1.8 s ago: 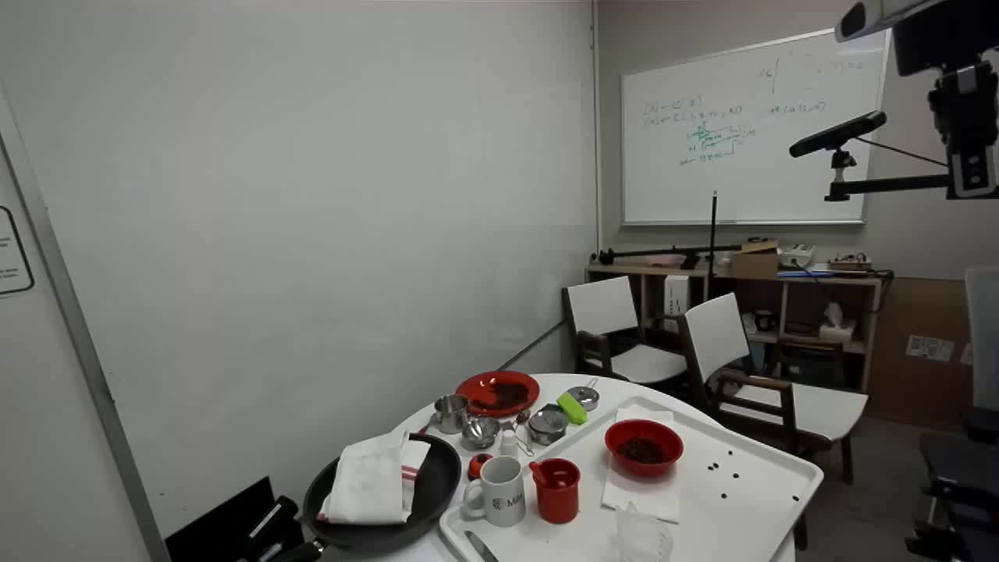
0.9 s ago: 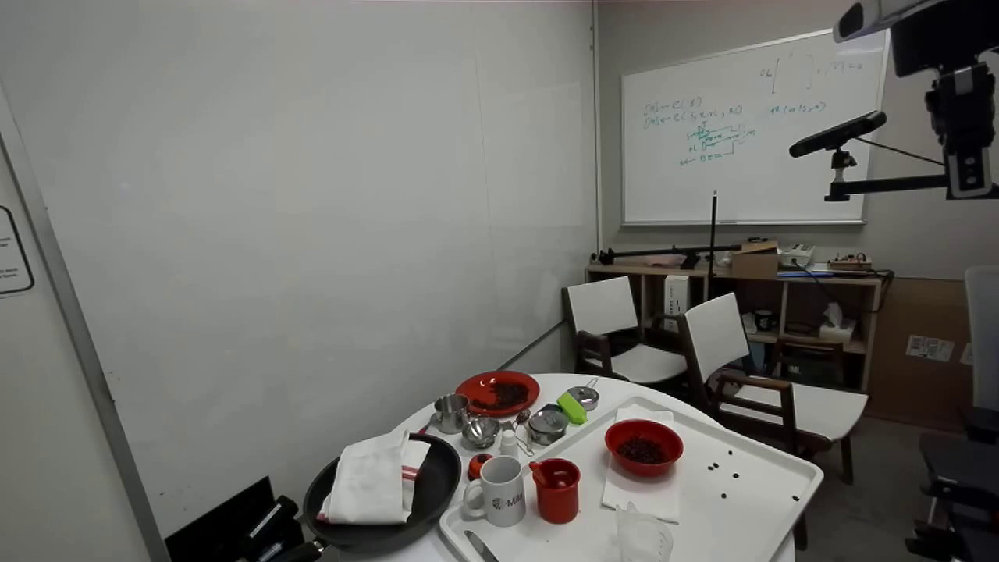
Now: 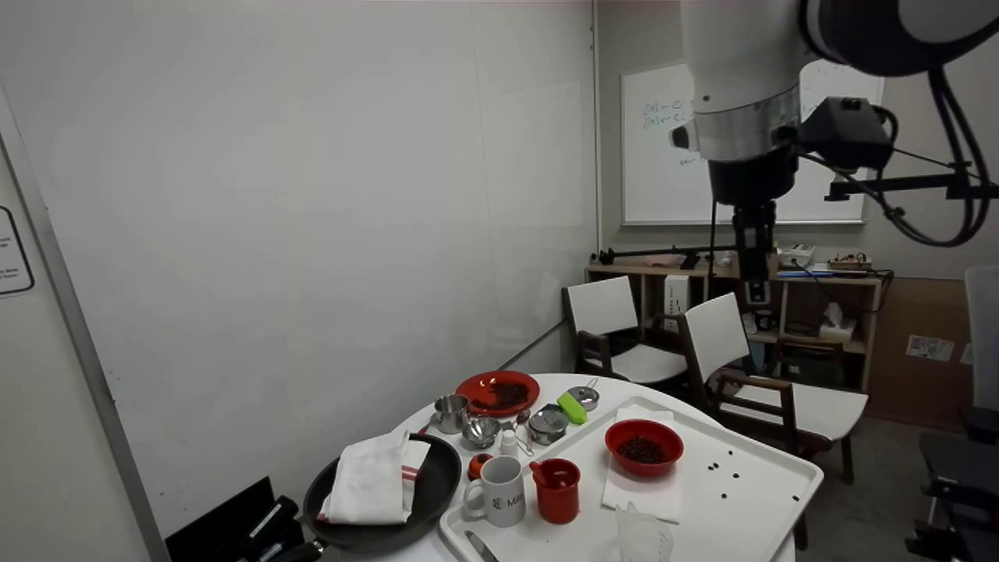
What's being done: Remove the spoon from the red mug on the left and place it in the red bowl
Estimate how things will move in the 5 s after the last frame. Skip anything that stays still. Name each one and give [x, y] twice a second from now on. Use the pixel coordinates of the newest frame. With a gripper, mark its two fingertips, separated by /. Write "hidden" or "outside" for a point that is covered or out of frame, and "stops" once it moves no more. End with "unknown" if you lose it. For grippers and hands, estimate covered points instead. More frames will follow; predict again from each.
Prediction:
gripper: [757, 258]/[754, 299] [692, 276]/[681, 326] [689, 284]/[676, 335] [631, 347]/[605, 394] [595, 378]/[570, 422] [574, 399]/[553, 445] [568, 420]/[549, 467] [542, 419]/[522, 467] [546, 422]/[526, 470] [558, 433]/[537, 481] [572, 429]/[551, 475]

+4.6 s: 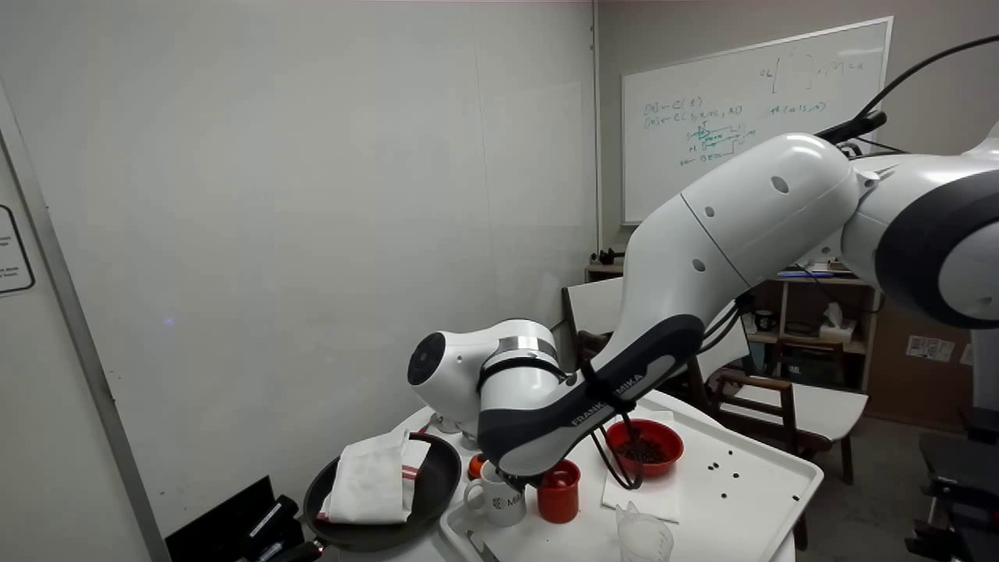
red-handled spoon: [548, 476] [548, 476] [548, 476] [548, 476] [549, 476] [552, 475] [544, 470] [540, 452] [543, 428] [558, 403] [611, 395]
red mug: [557, 490] [557, 490] [557, 490] [557, 490] [557, 490] [560, 485] [552, 482] [544, 479] [540, 474] stops
gripper: [560, 432]/[538, 479] [573, 432]/[553, 478] [560, 438]/[543, 486] [551, 437]/[533, 485] [547, 450]/[538, 473] [541, 456]/[538, 464] [534, 455]/[530, 462] [509, 430]/[505, 437] [507, 414]/[502, 420] [552, 383]/[547, 389] [603, 370]/[597, 375]

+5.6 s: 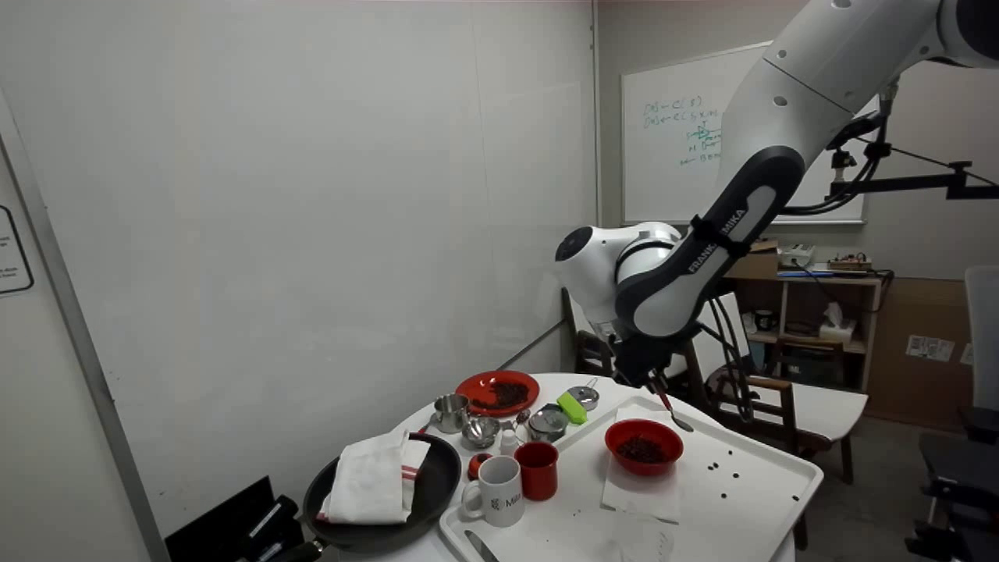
red-handled spoon: [671, 411] [663, 407] [619, 419] [595, 423] [603, 424] [610, 425] [616, 426] [615, 429] [616, 432] [620, 431] [625, 428]
gripper: [662, 386]/[655, 390] [660, 384]/[654, 389] [617, 402]/[613, 408] [600, 401]/[596, 407] [608, 390]/[604, 395] [610, 398]/[606, 402] [624, 403]/[619, 408] [622, 406]/[618, 411] [621, 409]/[616, 414] [625, 411]/[620, 416] [629, 408]/[623, 412]

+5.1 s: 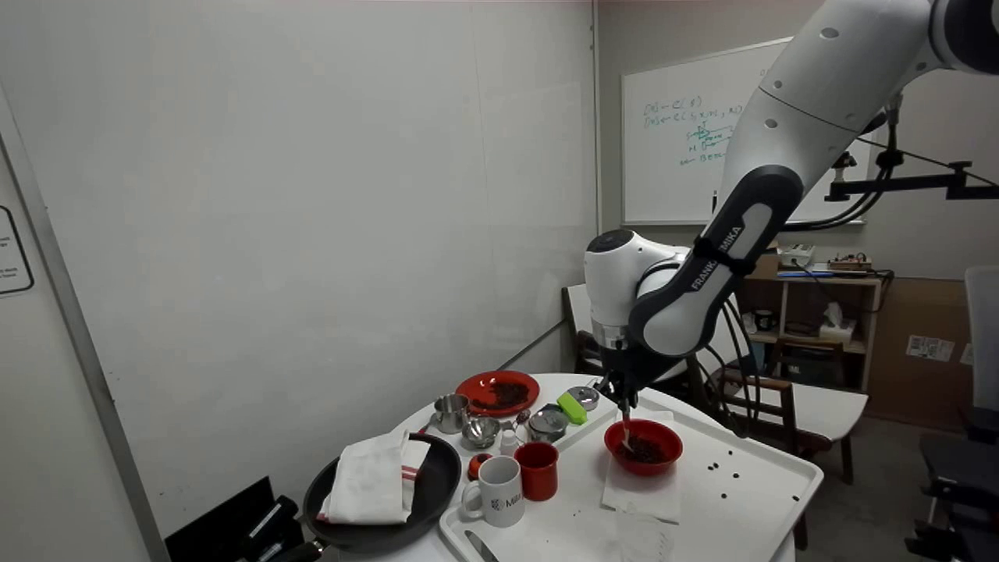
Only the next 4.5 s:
red-handled spoon: [626, 428] [634, 425] [642, 422] [646, 420] [639, 418] [633, 417] [630, 423] [629, 433] [629, 444] [629, 453]

